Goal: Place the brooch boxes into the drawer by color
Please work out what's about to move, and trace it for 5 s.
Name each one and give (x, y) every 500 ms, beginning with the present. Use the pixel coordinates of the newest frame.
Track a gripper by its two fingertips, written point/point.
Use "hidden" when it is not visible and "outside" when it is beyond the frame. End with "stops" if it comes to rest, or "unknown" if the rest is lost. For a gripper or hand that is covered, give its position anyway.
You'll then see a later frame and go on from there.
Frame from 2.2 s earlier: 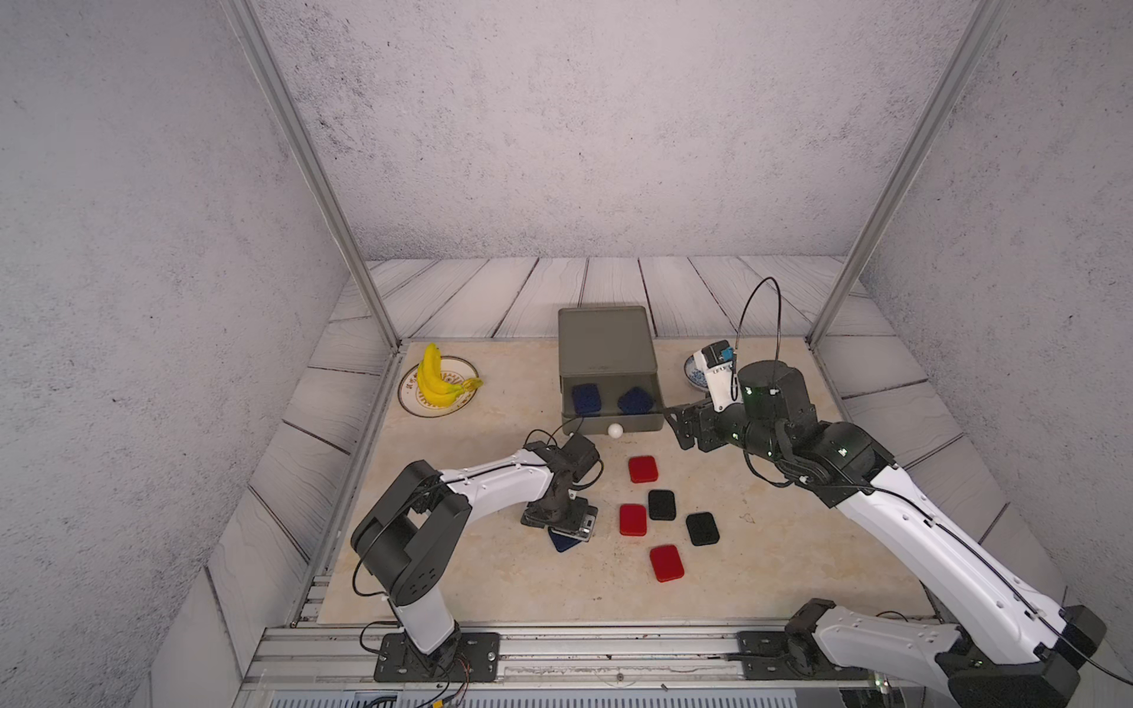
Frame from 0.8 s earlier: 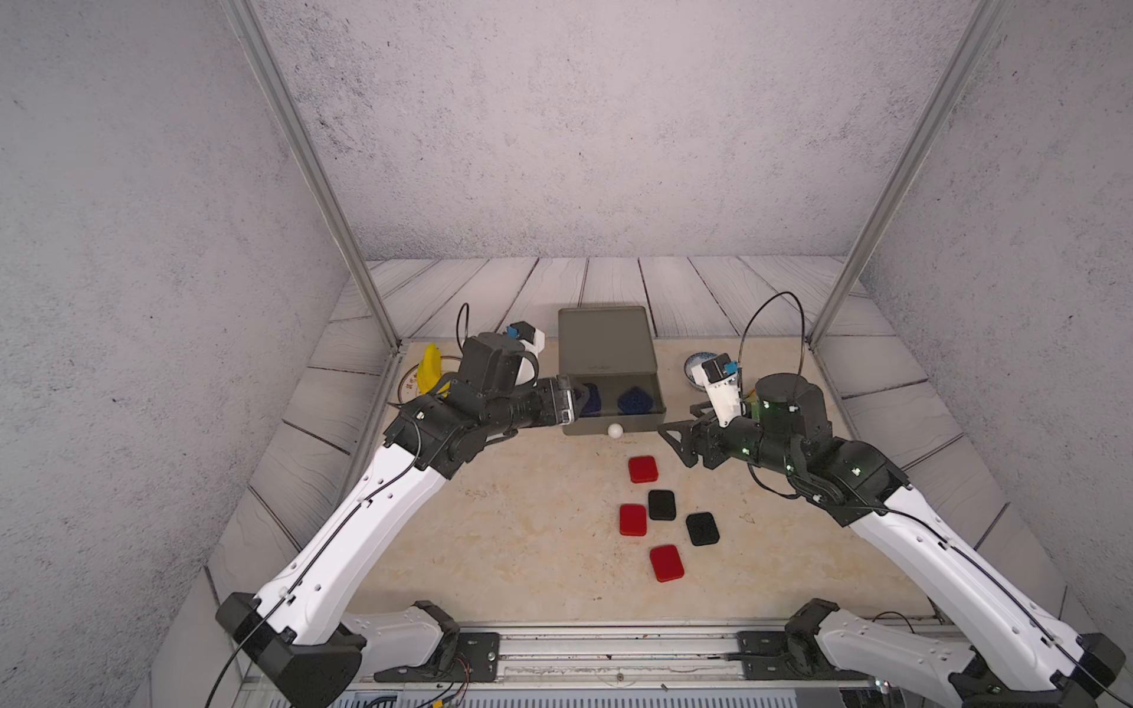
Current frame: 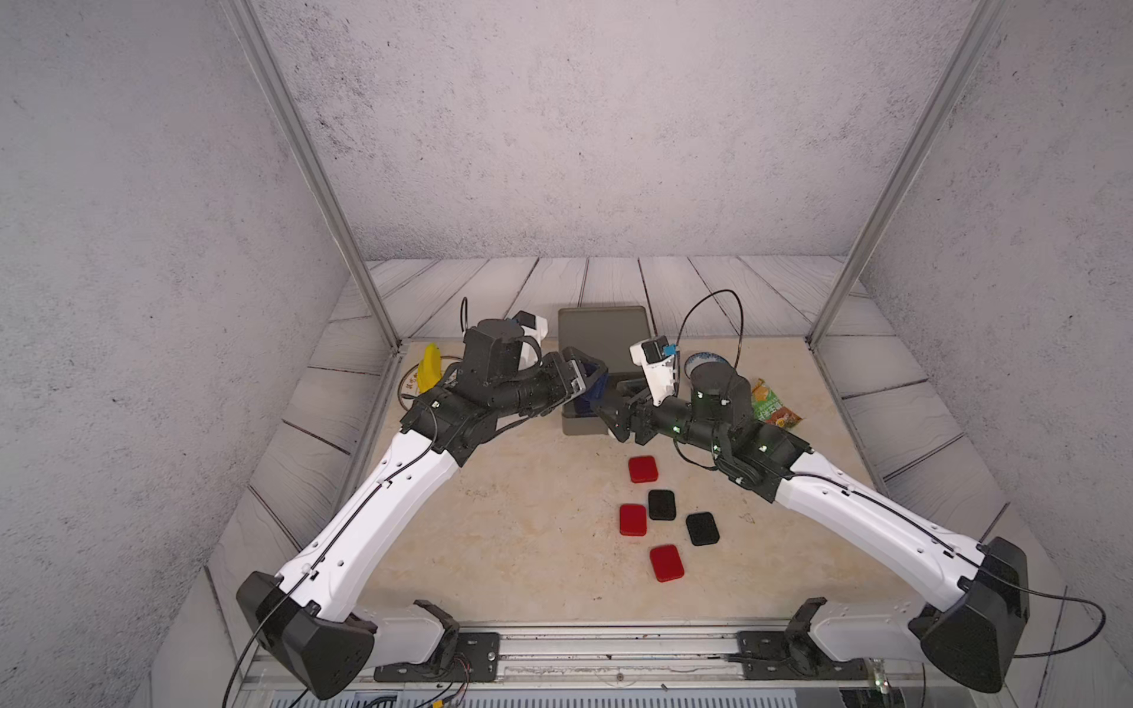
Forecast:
dark blue brooch box: (595, 381) (597, 379) (606, 367) (611, 373) (614, 381) (616, 386) (615, 389) (614, 391) (615, 390) (618, 388) (621, 383)
robot's left gripper: (576, 383)/(603, 366) (577, 381)/(603, 363) (570, 383)/(604, 361) (485, 391)/(526, 372) (488, 410)/(530, 396) stops
robot's right gripper: (592, 403)/(618, 387) (588, 385)/(606, 375) (603, 379)/(612, 375) (631, 391)/(641, 391) (610, 386)/(619, 387) (612, 398)/(621, 399) (614, 392)/(623, 395) (613, 384)/(636, 388) (633, 384)/(634, 384) (617, 398)/(618, 398) (614, 386)/(616, 386)

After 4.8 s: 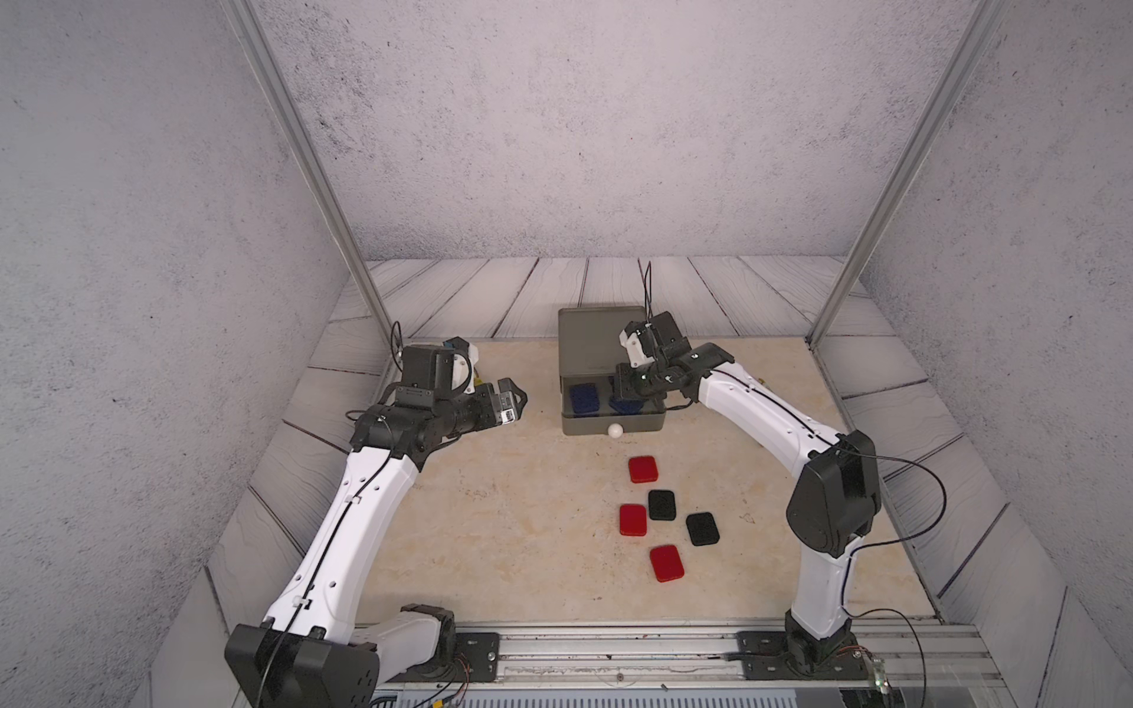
olive drawer with white knob: (612, 404) (612, 404) (612, 404) (612, 404) (612, 404) (612, 404) (612, 400) (610, 392) (607, 384) stops
robot's left gripper: (483, 410)/(525, 397) (482, 410)/(524, 397) (482, 409)/(524, 396) (482, 409)/(524, 396) (474, 419)/(518, 407) (471, 433)/(515, 422) (471, 437)/(515, 426) (474, 445)/(517, 433) (470, 451)/(514, 439) stops
robot's right gripper: (614, 389)/(615, 389) (622, 389)/(625, 389) (630, 386)/(631, 386) (627, 393)/(628, 393) (632, 426)/(651, 422) (612, 436)/(634, 437) (609, 426)/(621, 427) (601, 402)/(612, 403) (599, 389)/(612, 391) (601, 406)/(628, 407) (612, 424)/(628, 431)

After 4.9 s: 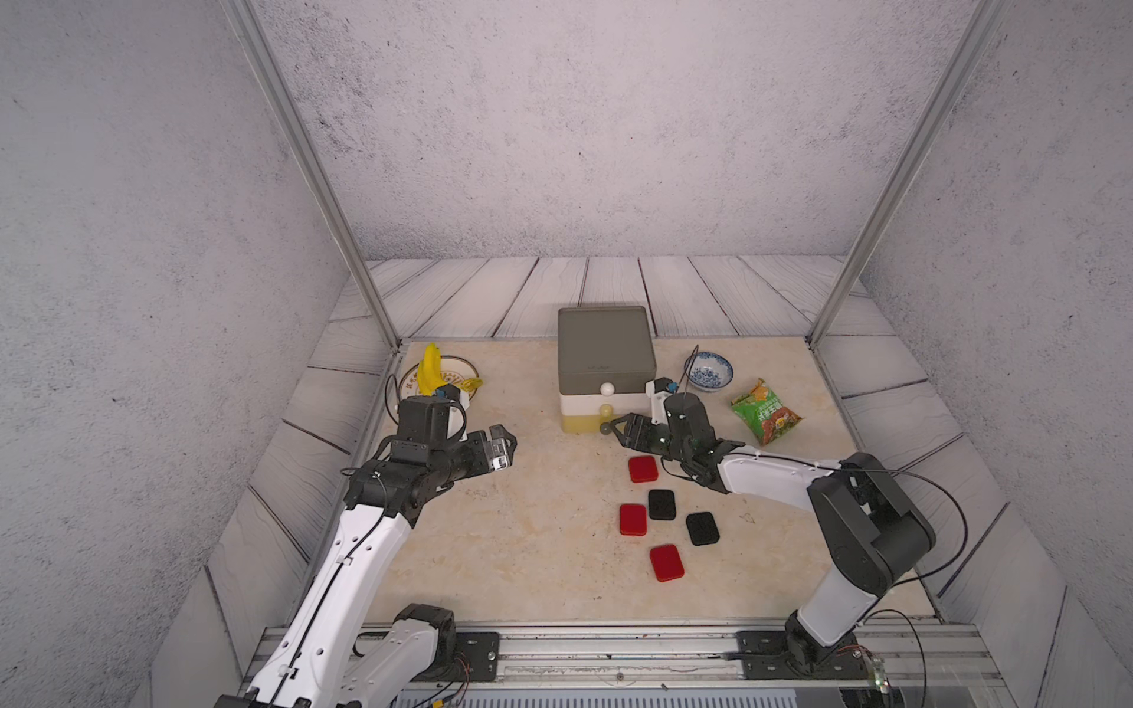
white drawer with yellow knob: (605, 402) (605, 402) (605, 402) (605, 402) (603, 402) (601, 402) (601, 407) (602, 415) (603, 423) stops
robot's right gripper: (611, 424)/(631, 429) (606, 402)/(614, 413) (605, 402)/(611, 412) (604, 407)/(610, 418) (604, 404)/(610, 416) (601, 405)/(606, 413) (602, 409)/(606, 415) (604, 428)/(608, 434) (602, 447)/(606, 453) (601, 447)/(609, 459) (620, 447)/(633, 459)

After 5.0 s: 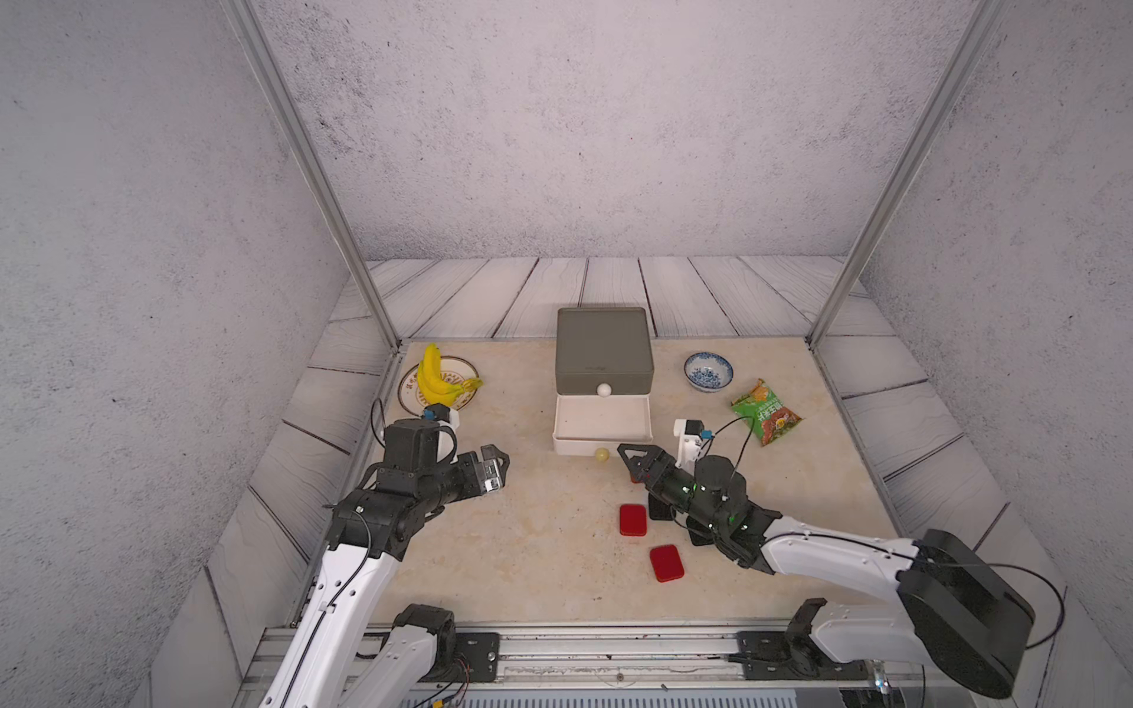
black brooch box: (703, 529) (703, 529) (703, 529) (703, 529) (702, 529) (700, 529) (697, 501) (653, 447) (598, 423) (588, 418) (580, 424)
robot's right gripper: (620, 447)/(633, 459) (693, 488)/(731, 492) (691, 529)/(739, 525) (681, 526)/(723, 523) (681, 527)/(721, 524) (686, 528)/(714, 527) (690, 520)/(716, 519) (650, 435)/(675, 433) (588, 423)/(611, 419) (576, 418)/(599, 414) (570, 421)/(594, 417)

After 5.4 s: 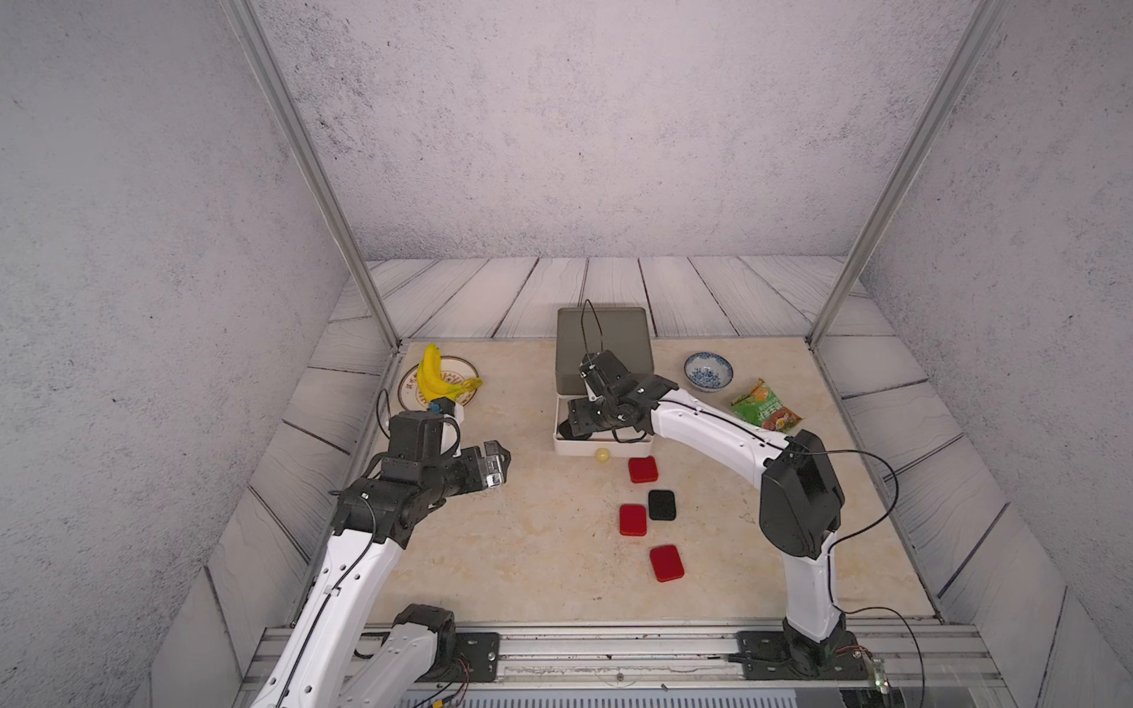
black brooch box: (662, 504) (662, 504) (662, 504) (662, 504) (662, 504) (663, 504) (671, 494) (658, 446) (624, 418) (616, 421) (615, 424)
robot's right gripper: (569, 420)/(599, 415) (614, 430)/(648, 423) (663, 497)/(702, 493) (647, 507)/(684, 504) (650, 499)/(686, 499) (649, 503)/(682, 503) (661, 496)/(686, 496) (653, 426)/(679, 424) (608, 413)/(632, 409) (607, 416)/(631, 412) (602, 421)/(633, 416)

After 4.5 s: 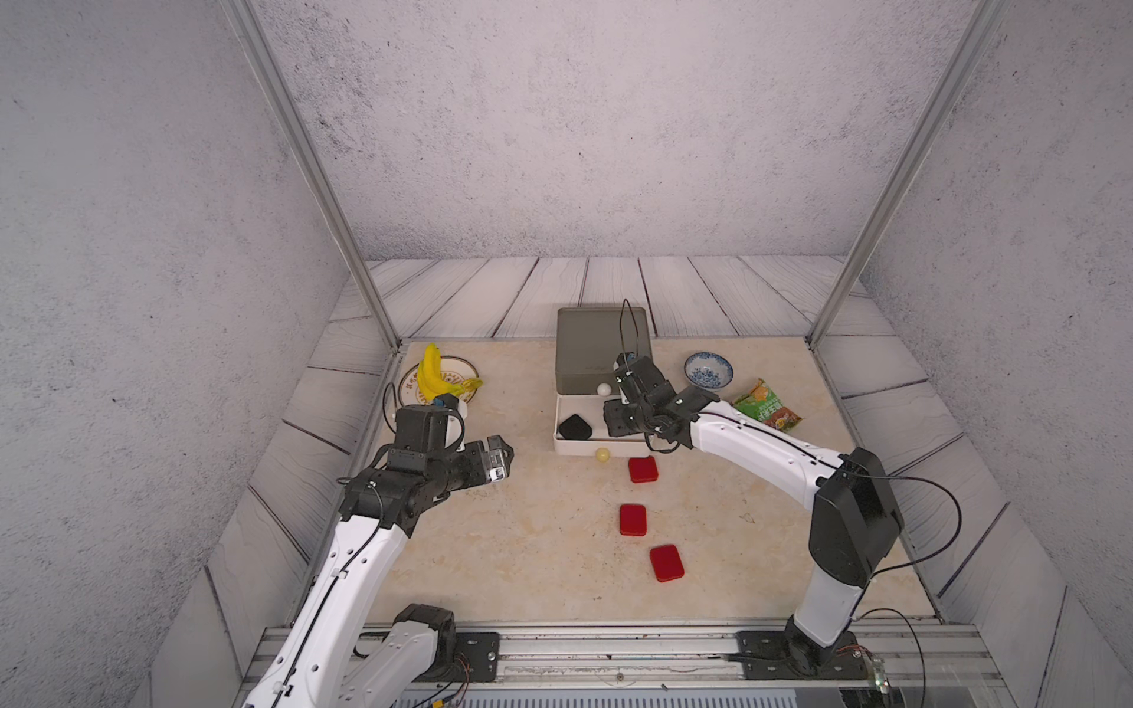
white drawer with yellow knob: (604, 425) (604, 425) (604, 425) (604, 425) (604, 425) (604, 423) (606, 417) (607, 412) (607, 411) stops
black brooch box: (574, 428) (574, 428) (574, 428) (574, 428) (574, 428) (575, 425) (578, 418) (581, 411) (581, 409) stops
black brooch box: (616, 421) (615, 424) (615, 426) (614, 427) (614, 427) (615, 423) (618, 415) (620, 407) (620, 405) stops
robot's right gripper: (607, 416)/(631, 412) (602, 421)/(633, 416) (608, 414)/(641, 408) (603, 460)/(629, 462) (593, 458)/(615, 463) (594, 452)/(609, 456) (603, 446)/(615, 448) (602, 423)/(624, 427) (645, 430)/(646, 430) (636, 428)/(637, 428) (630, 418)/(631, 418)

